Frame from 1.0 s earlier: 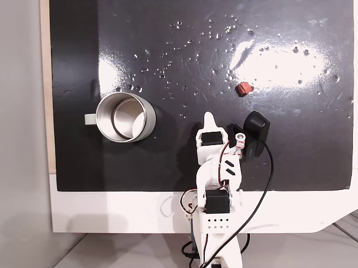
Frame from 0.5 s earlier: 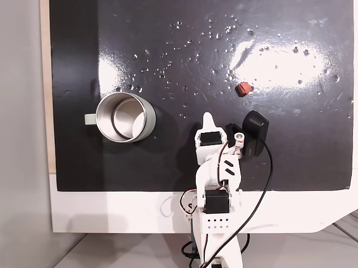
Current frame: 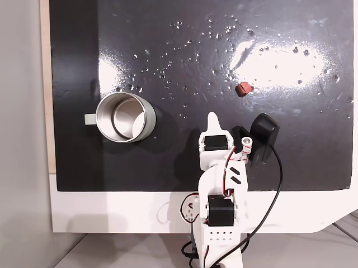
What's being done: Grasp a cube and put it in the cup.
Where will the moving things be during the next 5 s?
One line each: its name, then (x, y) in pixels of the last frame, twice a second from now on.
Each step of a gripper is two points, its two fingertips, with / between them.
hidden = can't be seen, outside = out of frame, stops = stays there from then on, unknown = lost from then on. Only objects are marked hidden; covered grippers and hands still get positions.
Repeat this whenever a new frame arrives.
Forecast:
small red cube: (244, 89) (244, 89) hidden hidden hidden hidden hidden hidden hidden (238, 84) hidden
gripper: (215, 114)/(215, 114) (224, 101)/(224, 101) (235, 86)/(235, 86) (240, 90)/(240, 90) (246, 95)/(262, 82) (243, 95)/(259, 80) (236, 100)/(251, 87) (237, 99)/(241, 95) (237, 94)/(240, 90) (237, 89)/(240, 84) (168, 87)/(168, 83)

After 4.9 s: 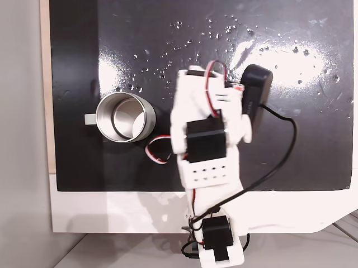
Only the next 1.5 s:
gripper: (190, 83)/(190, 79) (127, 108)/(125, 105) (126, 117)/(118, 104) (128, 125)/(113, 105)

